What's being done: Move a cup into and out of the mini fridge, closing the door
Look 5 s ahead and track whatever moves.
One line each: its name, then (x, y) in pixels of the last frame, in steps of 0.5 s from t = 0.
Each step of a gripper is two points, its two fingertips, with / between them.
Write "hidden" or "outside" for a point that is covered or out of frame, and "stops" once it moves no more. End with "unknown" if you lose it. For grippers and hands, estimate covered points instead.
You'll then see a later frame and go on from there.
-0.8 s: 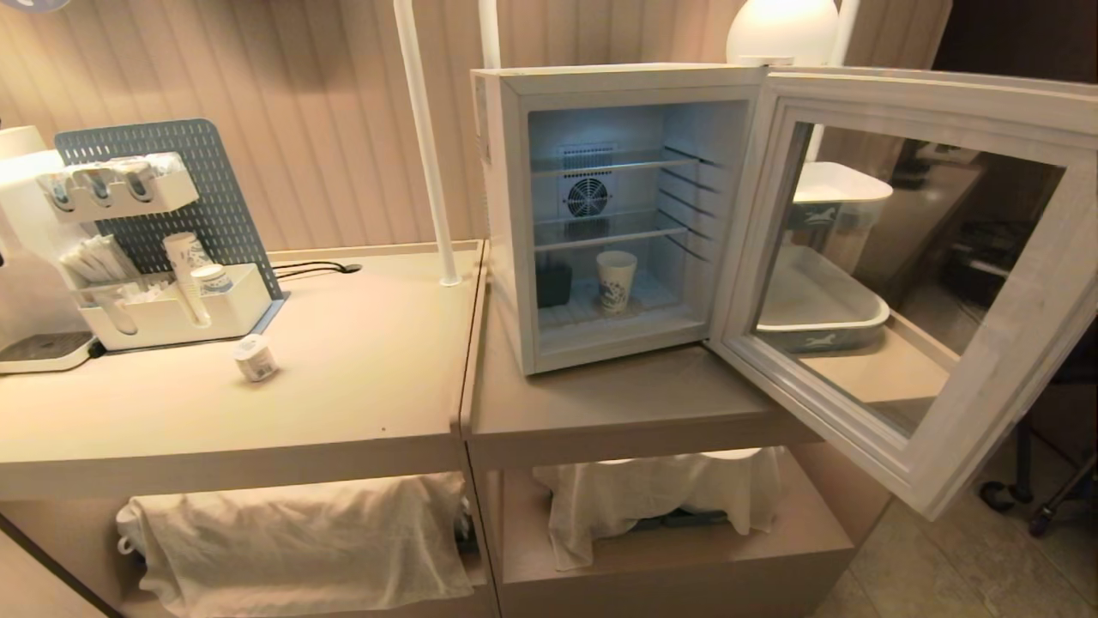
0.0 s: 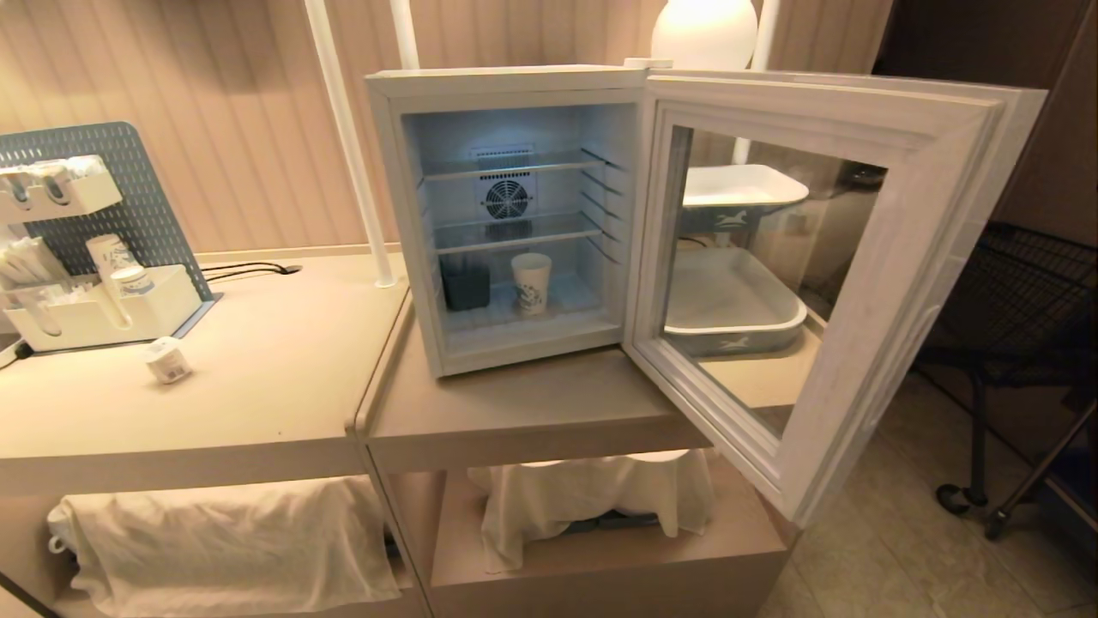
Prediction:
mini fridge door with glass window: (798, 266) (789, 266) (779, 266) (772, 266) (774, 266) (771, 267) (695, 283) (562, 274) (516, 247) (509, 239) (506, 234)
robot's right gripper: outside outside outside outside (936, 291)/(937, 292) (813, 310)/(813, 311) (720, 337)/(720, 337) (586, 268)/(588, 268) (536, 250)/(538, 250) (532, 285)/(533, 284) (573, 268)/(574, 268)

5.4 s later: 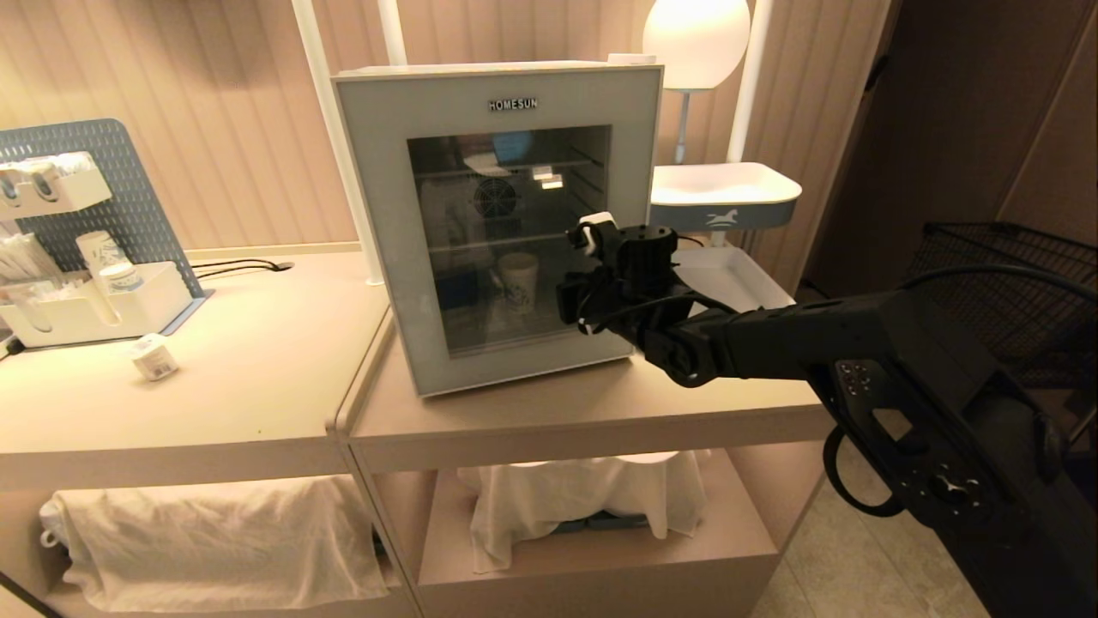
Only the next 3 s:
robot's right gripper: (569, 272)/(570, 271) (616, 216)/(617, 216) (1022, 30)/(1025, 31) outside stops

